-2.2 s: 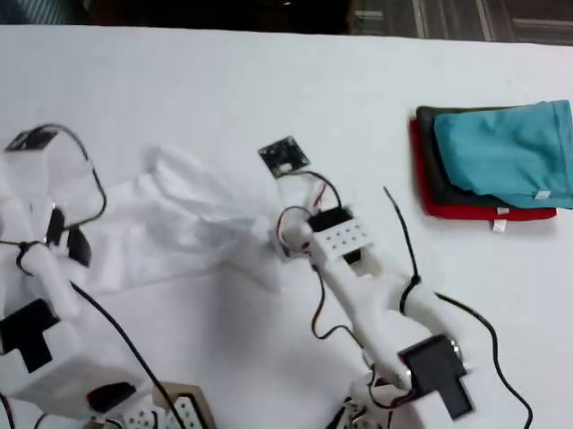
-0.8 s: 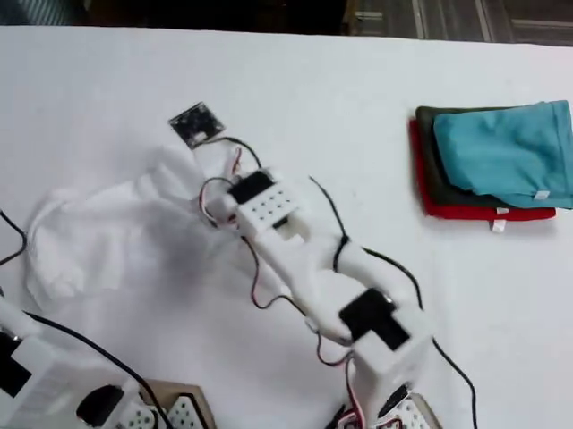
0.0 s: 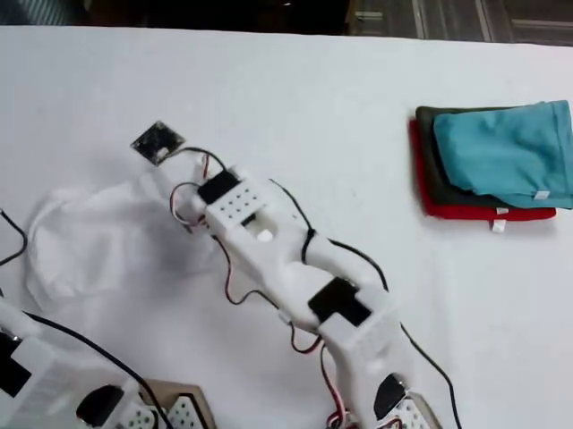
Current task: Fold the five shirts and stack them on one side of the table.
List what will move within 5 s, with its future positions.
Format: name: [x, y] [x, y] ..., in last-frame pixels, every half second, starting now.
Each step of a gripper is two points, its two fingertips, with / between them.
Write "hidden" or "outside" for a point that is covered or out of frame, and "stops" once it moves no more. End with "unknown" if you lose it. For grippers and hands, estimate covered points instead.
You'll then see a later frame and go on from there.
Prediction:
white printed T-shirt: [159, 229] [161, 224] [197, 228] [224, 234] [227, 234] [227, 234] [227, 234] [250, 195] [228, 157] [233, 134] [221, 133]
left gripper: outside outside [27, 282]/[18, 272] [43, 272]/[34, 259] outside outside outside outside [29, 309]/[20, 298] [33, 304]/[24, 291] [39, 300]/[29, 287]
right gripper: [194, 220]/[205, 210] [235, 181]/[242, 176] [321, 180]/[328, 176] [327, 211]/[339, 204] [232, 224]/[250, 210] [137, 248]/[150, 230] [120, 252]/[128, 239] [184, 160]/[191, 153] [170, 95]/[179, 88] [209, 53]/[219, 45] [199, 54]/[211, 46]

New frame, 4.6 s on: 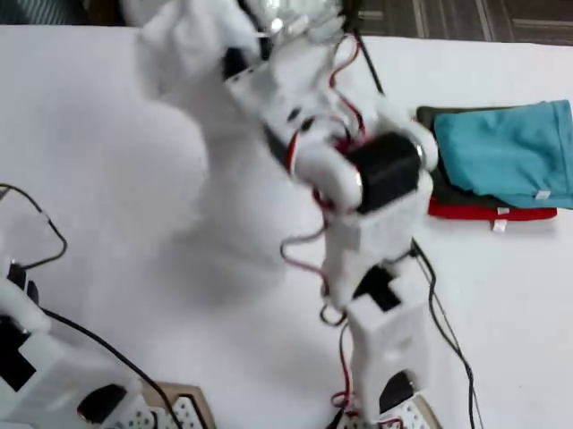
white printed T-shirt: [235, 131] [218, 134] [200, 138] [213, 165] [248, 208] [273, 202] [273, 202] [273, 201] [276, 203] [289, 219] [302, 234]
left gripper: [34, 302]/[25, 290] [40, 299]/[30, 287] [46, 297]/[35, 284] [50, 297]/[39, 283] [52, 299]/[40, 285] [54, 297]/[42, 281] [61, 291]/[50, 275] [61, 291]/[50, 275] [66, 286]/[57, 270] [93, 256]/[89, 242] [120, 227]/[122, 214]
right gripper: [220, 45]/[231, 38] [194, 57]/[206, 49] [168, 69]/[180, 60] [198, 95]/[208, 88] [265, 132]/[272, 128] [312, 129]/[325, 124] [245, 150]/[263, 140] [281, 135]/[294, 128] [319, 137]/[327, 134] [367, 210]/[375, 208] [415, 282]/[423, 282]

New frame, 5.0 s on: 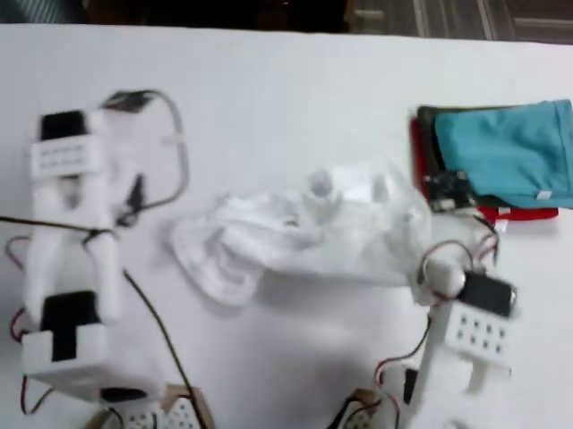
white printed T-shirt: [302, 234] [297, 237] [295, 240] [295, 240] [295, 240] [293, 241] [288, 244] [288, 244] [288, 244] [288, 244] [275, 247]
left gripper: [120, 227]/[122, 214] [170, 252]/[173, 238] [204, 265]/[204, 249] [214, 262]/[203, 241] [213, 264]/[202, 245] [199, 292]/[199, 281] [186, 323]/[186, 313] [172, 263]/[170, 246] [186, 247]/[184, 233] [200, 231]/[198, 221] [173, 236]/[171, 227]
right gripper: [415, 282]/[423, 282] [400, 238]/[411, 230] [391, 217]/[404, 206] [392, 231]/[405, 225] [393, 239]/[406, 236] [398, 238]/[410, 236] [406, 239]/[415, 239] [406, 239]/[415, 239] [405, 239]/[415, 239] [404, 239]/[414, 239] [393, 218]/[407, 216]

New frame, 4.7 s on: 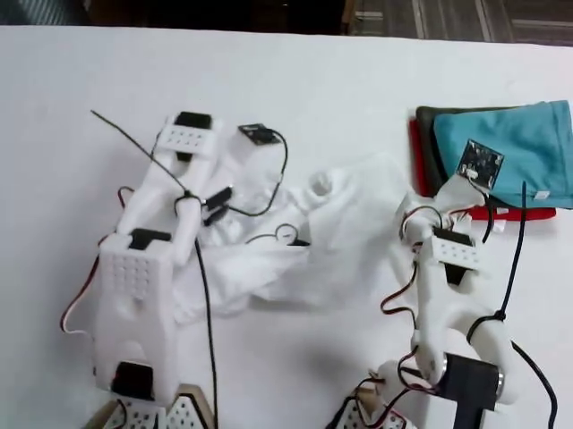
white printed T-shirt: [288, 244] [266, 249] [244, 254] [244, 254] [244, 254] [243, 252] [238, 242] [226, 232] [220, 230] stops
left gripper: [205, 225]/[204, 216] [151, 243]/[149, 235] [97, 260]/[93, 253] [101, 252]/[94, 248] [101, 252]/[94, 248] [101, 251]/[94, 247] [100, 242]/[93, 237] [96, 211]/[90, 204] [93, 233]/[86, 226] [94, 257]/[88, 249] [100, 257]/[93, 250]
right gripper: [404, 239]/[414, 239] [386, 204]/[402, 202] [369, 170]/[390, 164] [300, 159]/[321, 151] [286, 168]/[303, 158] [287, 163]/[294, 157] [295, 137]/[303, 132] [299, 118]/[316, 110] [270, 143]/[288, 133] [257, 154]/[273, 145] [270, 138]/[282, 130]

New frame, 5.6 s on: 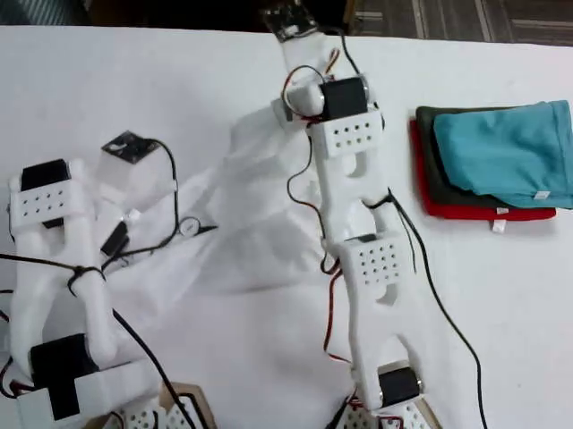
white printed T-shirt: [220, 223] [230, 195] [233, 173] [233, 165] [260, 223] [246, 252] [265, 292] [273, 299] [262, 262] [246, 212] [247, 196]
left gripper: [106, 257]/[100, 251] [98, 214]/[93, 207] [87, 160]/[81, 153] [18, 152]/[11, 145] [4, 200]/[14, 195] outside outside outside outside [59, 151]/[53, 144] [96, 130]/[90, 123]
right gripper: [286, 118]/[294, 113] [304, 64]/[313, 59] [330, 25]/[341, 20] [371, 7]/[387, 4] [444, 54]/[471, 57] [435, 123]/[466, 123] [525, 231]/[542, 229] [553, 264]/[571, 262] [472, 161]/[492, 158] [356, 21]/[369, 16] [346, 17]/[356, 13]

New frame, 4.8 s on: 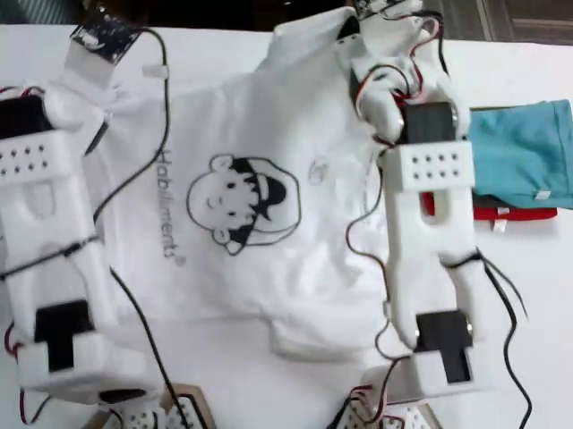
white printed T-shirt: [246, 201] [248, 188] [252, 196] [256, 220] [259, 240] [259, 248] [259, 251] [259, 252] [259, 252] [259, 252] [251, 250]
left gripper: [95, 136]/[90, 129] [97, 122]/[91, 115] [106, 141]/[100, 134] [114, 197]/[107, 190] [120, 252]/[112, 242] [119, 278]/[111, 267] [125, 294]/[113, 279] [129, 287]/[110, 266] [115, 231]/[105, 223] [124, 231]/[118, 221] [119, 220]/[114, 211]
right gripper: [349, 21]/[359, 17] [341, 10]/[352, 6] [352, 56]/[361, 52] [368, 122]/[376, 118] [378, 194]/[386, 191] [380, 265]/[388, 262] [376, 296]/[387, 290] [374, 292]/[394, 280] [375, 246]/[393, 235] [363, 209]/[381, 201] [342, 194]/[355, 189]

